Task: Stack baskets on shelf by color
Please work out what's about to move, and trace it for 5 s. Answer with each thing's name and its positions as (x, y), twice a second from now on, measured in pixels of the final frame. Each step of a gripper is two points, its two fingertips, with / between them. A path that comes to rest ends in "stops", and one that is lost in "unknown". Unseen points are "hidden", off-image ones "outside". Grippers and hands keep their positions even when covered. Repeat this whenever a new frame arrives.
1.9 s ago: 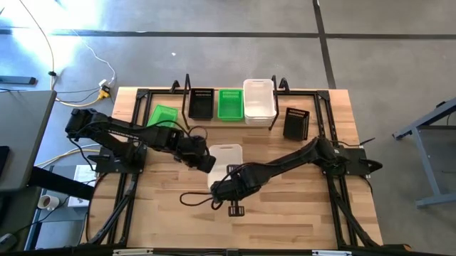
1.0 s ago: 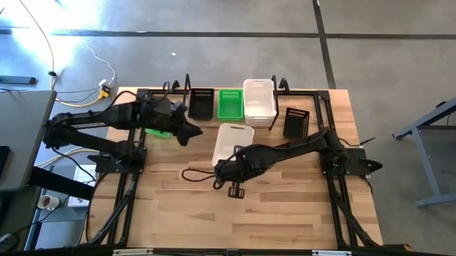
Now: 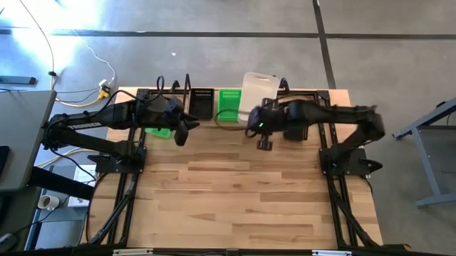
white plastic basket: (258, 99) (259, 93) (260, 87) (262, 91) (262, 92) (262, 94) stops
robot's left gripper: (198, 119)/(200, 123) (197, 111)/(199, 115) (195, 106)/(198, 110) (194, 105)/(197, 108) (194, 104)/(197, 107) (194, 104)/(196, 107) (193, 105)/(196, 108) (187, 114)/(189, 118) (180, 127)/(182, 131) (180, 139)/(182, 143) (180, 146)/(181, 151)
robot's right gripper: (255, 126)/(255, 126) (266, 109)/(266, 109) (263, 111)/(263, 111) (264, 113)/(264, 113) (265, 114)/(265, 114) (266, 113)/(266, 109) (264, 109)/(264, 103) (269, 117)/(271, 113) (279, 137)/(281, 132) (291, 146)/(296, 142) (299, 131)/(305, 130)

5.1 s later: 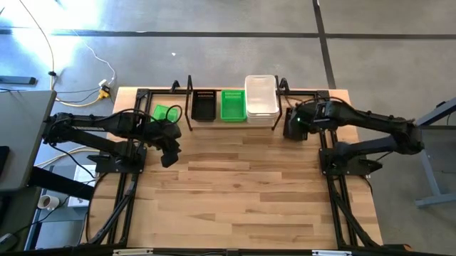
black plastic basket: (296, 124) (296, 124) (296, 124) (298, 124) (299, 127) (295, 143) (271, 162) (248, 160) (233, 150) (227, 145) (225, 141)
robot's left gripper: (180, 147)/(181, 151) (180, 146)/(181, 151) (180, 146)/(181, 151) (181, 144)/(182, 148) (181, 144)/(182, 148) (180, 144)/(182, 151) (185, 143)/(187, 151) (191, 146)/(193, 154) (194, 150)/(194, 159) (204, 154)/(204, 164) (211, 155)/(210, 165)
robot's right gripper: (301, 128)/(307, 127) (307, 116)/(313, 116) (304, 123)/(309, 124) (305, 128)/(306, 128) (308, 128)/(308, 128) (305, 144)/(305, 144) (280, 162)/(280, 162) (256, 158)/(256, 158) (242, 147)/(242, 147) (236, 140)/(236, 140) (234, 138)/(234, 138)

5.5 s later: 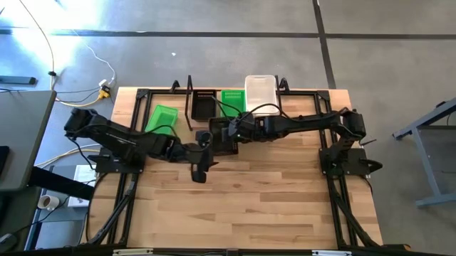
black plastic basket: (224, 137) (222, 137) (221, 136) (220, 137) (215, 131) (208, 110) (205, 101) (204, 99) (204, 100) (204, 102) (204, 105)
robot's left gripper: (220, 153)/(219, 162) (217, 151)/(217, 160) (218, 154)/(218, 155) (216, 154)/(216, 154) (212, 151)/(212, 151) (204, 129)/(204, 129) (202, 113)/(202, 113) stops
robot's right gripper: (232, 135)/(232, 135) (231, 134)/(231, 134) (230, 135)/(230, 135) (228, 134)/(231, 134) (232, 129)/(237, 128) (243, 113)/(248, 111) (265, 89)/(270, 87) (271, 84)/(275, 81) stops

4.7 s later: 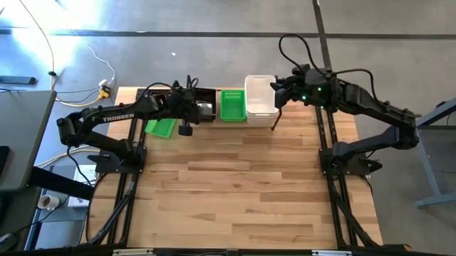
robot's left gripper: (200, 112)/(200, 114) (201, 106)/(201, 112) (185, 91)/(188, 96) (161, 87)/(165, 90) (162, 88)/(167, 91) (159, 90)/(164, 93) (164, 102)/(170, 103) (158, 113)/(163, 114) (154, 128)/(160, 128) (158, 134)/(163, 133) (156, 132)/(161, 130)
robot's right gripper: (271, 83)/(275, 81) (271, 83)/(275, 81) (270, 84)/(275, 81) (272, 84)/(276, 81) (273, 84)/(277, 81) (273, 83)/(277, 79) (274, 85)/(278, 82) (276, 88)/(280, 84) (277, 91)/(281, 87) (276, 94)/(279, 90) (274, 97)/(277, 92)

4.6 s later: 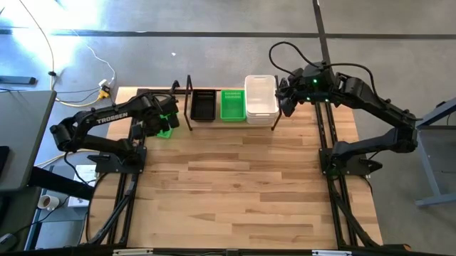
green plastic basket: (162, 122) (162, 122) (162, 122) (162, 121) (164, 121) (167, 122) (163, 124) (161, 110) (172, 103) (184, 97) (195, 93)
robot's left gripper: (157, 135)/(163, 133) (156, 132)/(161, 129) (158, 137)/(162, 134) (158, 135)/(162, 131) (157, 136)/(161, 133) (159, 136)/(160, 135) (156, 134)/(156, 134) (153, 123)/(153, 123) (152, 103)/(153, 103) (164, 95)/(164, 95) (184, 104)/(184, 104)
robot's right gripper: (275, 95)/(279, 90) (275, 97)/(277, 92) (275, 97)/(277, 92) (275, 97)/(277, 92) (275, 97)/(277, 92) (275, 98)/(278, 93) (275, 99)/(278, 93) (275, 99)/(278, 93) (275, 98)/(278, 93) (272, 100)/(276, 97) (264, 116)/(268, 114)

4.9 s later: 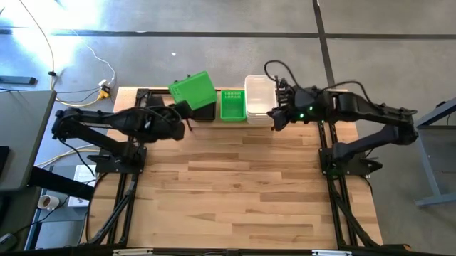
green plastic basket: (193, 92) (201, 98) (208, 104) (208, 103) (209, 102) (208, 101) (209, 102) (215, 98) (224, 89) (231, 86) (230, 106)
robot's left gripper: (180, 103)/(180, 103) (194, 112)/(194, 112) (195, 112)/(195, 112) (196, 111)/(197, 111) (197, 111)/(197, 111) (198, 112)/(198, 112) (200, 116)/(202, 116) (201, 121)/(208, 124) (199, 118)/(206, 122) (195, 107)/(202, 113) (206, 121)/(208, 130)
robot's right gripper: (267, 113)/(271, 110) (246, 123)/(251, 120) (228, 125)/(233, 124) (219, 119)/(223, 120) (220, 110)/(224, 112) (223, 105)/(224, 106) (224, 103)/(224, 103) (228, 94)/(228, 94) (235, 80)/(235, 80) (243, 77)/(243, 77) (243, 99)/(243, 99)

